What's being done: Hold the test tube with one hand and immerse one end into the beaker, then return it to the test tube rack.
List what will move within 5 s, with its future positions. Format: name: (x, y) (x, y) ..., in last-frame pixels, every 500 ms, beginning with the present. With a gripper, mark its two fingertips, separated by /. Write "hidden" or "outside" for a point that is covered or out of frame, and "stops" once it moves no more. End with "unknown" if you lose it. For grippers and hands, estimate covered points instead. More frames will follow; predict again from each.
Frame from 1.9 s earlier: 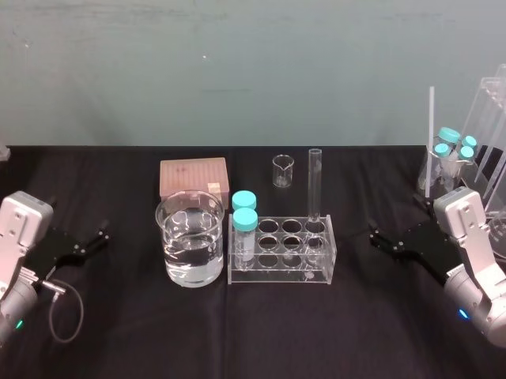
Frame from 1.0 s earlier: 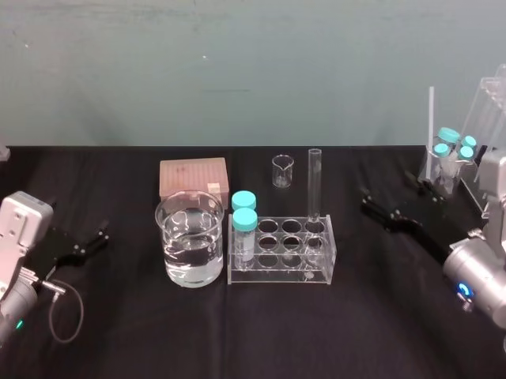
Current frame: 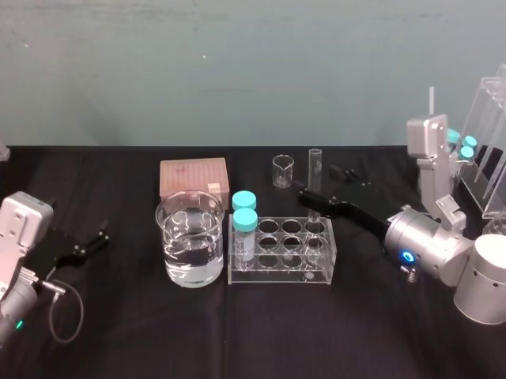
glass test tube: (314, 206) (314, 206) (314, 206) (314, 206) (314, 201) (315, 195) (315, 189) (322, 168) (331, 143) (340, 118) (339, 121)
robot's right gripper: (292, 182)/(327, 169) (285, 186)/(320, 173) (284, 186)/(318, 173) (291, 183)/(311, 175) (299, 181)/(307, 178) (297, 180)/(305, 176) (301, 166)/(310, 162) (309, 102)/(318, 97) (326, 84)/(336, 79) (326, 94)/(336, 89) (325, 98)/(334, 93)

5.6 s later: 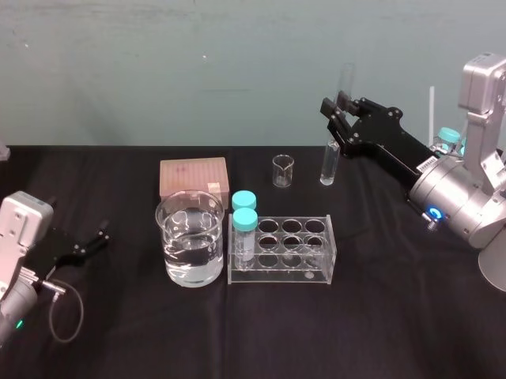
glass test tube: (338, 124) (320, 122) (221, 113) (203, 147) (189, 177) (190, 189) (191, 199) (193, 206) stops
robot's right gripper: (323, 100)/(333, 95) (303, 99)/(312, 93) (202, 91)/(211, 83) (172, 130)/(179, 123) (167, 154)/(174, 146) (171, 168)/(178, 161) (172, 178)/(179, 171) (174, 187)/(181, 180) stops

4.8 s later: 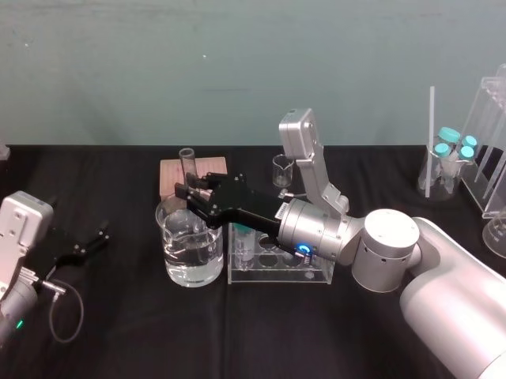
glass test tube: (193, 205) (192, 203) (191, 202) (193, 201) (193, 201) (193, 201) (192, 201) (192, 201) (192, 201) (193, 201) (193, 171)
robot's right gripper: (174, 186)/(181, 179) (173, 184)/(180, 177) (172, 182)/(179, 175) (175, 180)/(181, 173) (175, 180)/(182, 173) (174, 180)/(181, 173) (173, 181)/(180, 174) (173, 181)/(180, 174) (174, 181)/(180, 174) (174, 179)/(181, 172) (171, 171)/(178, 164)

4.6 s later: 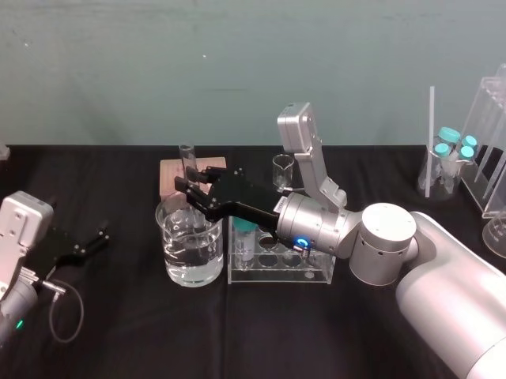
glass test tube: (193, 201) (193, 163) (212, 121) (280, 131) (322, 145) (325, 164) (325, 174) (321, 179) (319, 184) (320, 193) (317, 199)
robot's right gripper: (174, 179)/(181, 172) (170, 159)/(177, 151) (188, 88)/(196, 79) (282, 73)/(292, 66) (315, 132)/(324, 127) (319, 152)/(328, 147) (310, 149)/(319, 144) (307, 152)/(316, 147) (306, 161)/(314, 156) (307, 169)/(315, 165) (303, 175)/(312, 170)

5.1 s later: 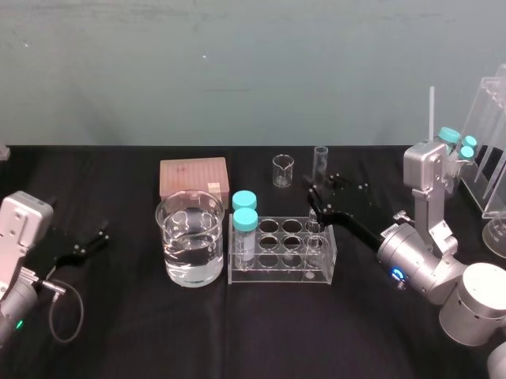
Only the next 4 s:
robot's right gripper: (303, 175)/(312, 171) (304, 180)/(312, 176) (303, 183)/(311, 179) (302, 183)/(310, 179) (298, 185)/(313, 177) (289, 189)/(320, 173) (334, 128)/(377, 112) (361, 183)/(404, 174) (358, 188)/(401, 180)

